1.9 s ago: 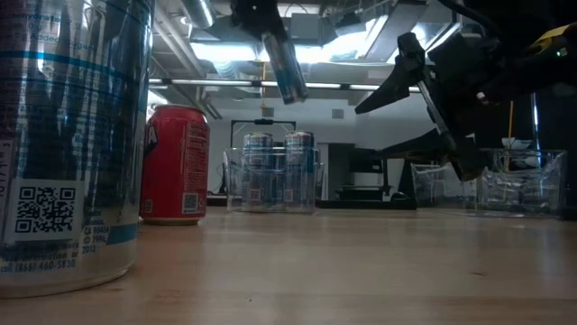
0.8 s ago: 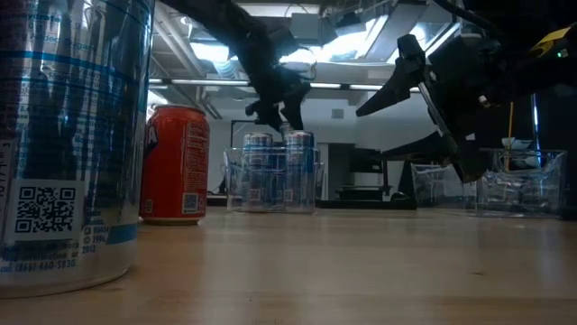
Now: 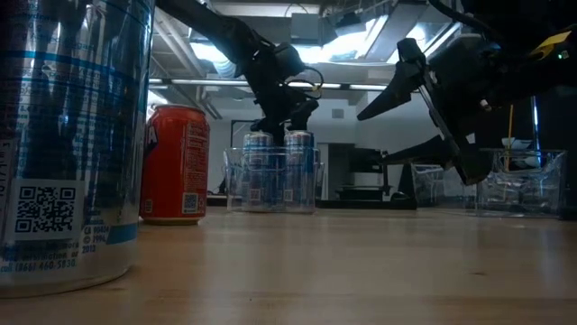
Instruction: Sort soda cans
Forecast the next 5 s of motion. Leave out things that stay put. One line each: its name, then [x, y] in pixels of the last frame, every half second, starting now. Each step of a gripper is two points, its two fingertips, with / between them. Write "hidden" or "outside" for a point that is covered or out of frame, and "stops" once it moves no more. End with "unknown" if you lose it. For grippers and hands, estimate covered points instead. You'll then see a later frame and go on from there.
slim silver and blue can: [63, 131] [63, 131] [63, 131] [63, 131] [63, 131] [63, 131] [63, 131] [63, 131] [63, 131] [63, 131] [79, 132]
robot's left gripper: [293, 153]/[307, 150] [291, 153]/[309, 149] [287, 119]/[304, 112] [270, 51]/[282, 35] [244, 2]/outside outside [142, 15]/outside outside [149, 2]/outside [139, 21]/outside [166, 39]/outside

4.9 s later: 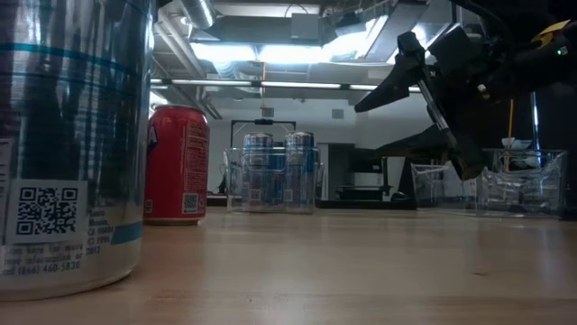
slim silver and blue can: [65, 133] [134, 129] [162, 128] [167, 128] [182, 127] [215, 104] [289, 21] [287, 52] [294, 90] hidden hidden
robot's left gripper: [153, 28]/outside [206, 56]/outside [183, 26]/outside [211, 53]/outside [216, 82]/[168, 31] [246, 41]/outside outside [282, 33]/[292, 25] [288, 72]/[298, 64] [290, 123]/[302, 118] [298, 144]/[311, 140]
robot's right gripper: [372, 154]/[355, 112] [372, 155]/[355, 113] [372, 155]/[355, 113] [372, 155]/[355, 113] [372, 155]/[355, 113] [371, 154]/[355, 112] [371, 153]/[355, 112] [372, 155]/[356, 113] [375, 160]/[359, 119] [377, 163]/[361, 123] [381, 169]/[364, 129]

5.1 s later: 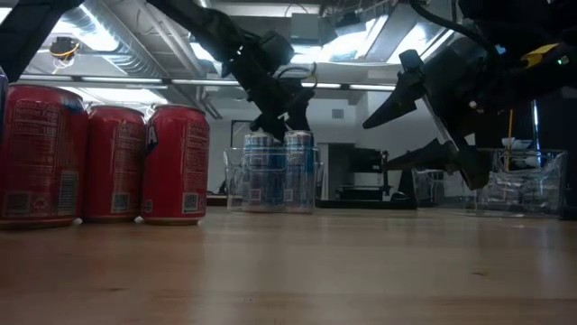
robot's left gripper: [299, 146]/[312, 141] [298, 146]/[314, 140] [298, 134]/[313, 127] [258, 48]/[265, 30] outside outside [11, 9]/outside [21, 25]/outside outside outside outside

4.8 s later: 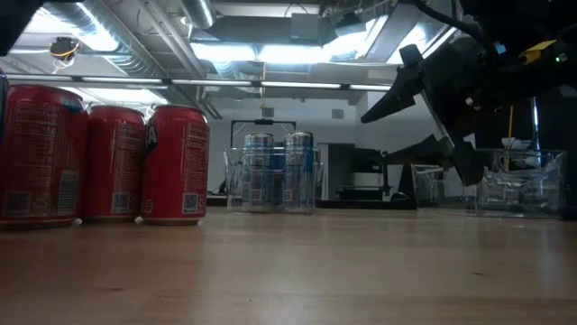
slim silver and blue can: [1, 144] [1, 143] [3, 122] [30, 75] [114, 50] [227, 48] [267, 71] [275, 93] [278, 112] [280, 122] [280, 127]
robot's left gripper: outside outside outside [20, 26]/outside outside [239, 7]/outside [267, 51]/[274, 50] [268, 67]/[275, 62] [270, 95]/[277, 93] [265, 106]/[271, 104] [265, 108]/[271, 104]

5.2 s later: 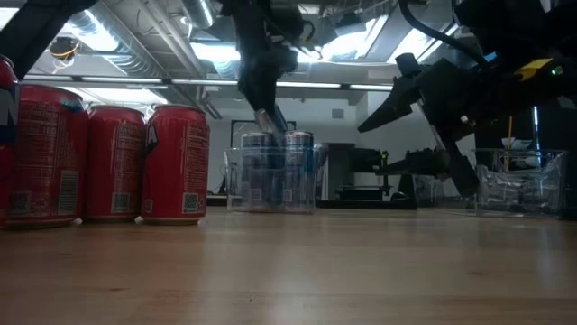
slim silver and blue can: [279, 140] [276, 162] [275, 170] stops
robot's left gripper: [265, 122]/[271, 118] [269, 139]/[275, 137] [280, 147]/[286, 146] [267, 126]/[273, 125] [233, 47]/[236, 34] [187, 27]/[178, 5] [171, 63]/[154, 48] [162, 69]/[144, 57] [160, 72]/[143, 59] [156, 78]/[140, 66] [156, 79]/[139, 66]
robot's right gripper: [374, 174]/[359, 133] [375, 175]/[359, 134] [377, 177]/[360, 136] [377, 177]/[360, 136] [377, 179]/[360, 137] [357, 153]/[341, 109] [257, 83]/[249, 35] [191, 80]/[200, 44] [185, 123]/[195, 90] [164, 122]/[185, 102] [152, 143]/[176, 124]

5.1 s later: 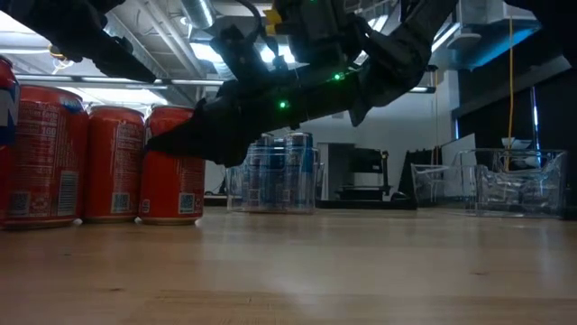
red soda can: [172, 165] [172, 165] [172, 165] [177, 151] [212, 96] [287, 47] [364, 50] [403, 95] [412, 141] [416, 152] [410, 166]
clear plastic bin: [489, 183] [489, 183] [489, 183] [489, 183] [489, 183] [489, 183] [489, 183] [489, 183] [486, 183] [474, 184] [460, 184]
robot's right gripper: [152, 143]/[176, 124] [155, 148]/[178, 132] [151, 141]/[173, 126] [152, 136]/[169, 120] [186, 76]/[193, 63] [264, 15]/[264, 3] [352, 32]/[349, 15] [390, 97]/[387, 80] [392, 138]/[395, 123] [401, 151]/[404, 137] [392, 159]/[397, 146]

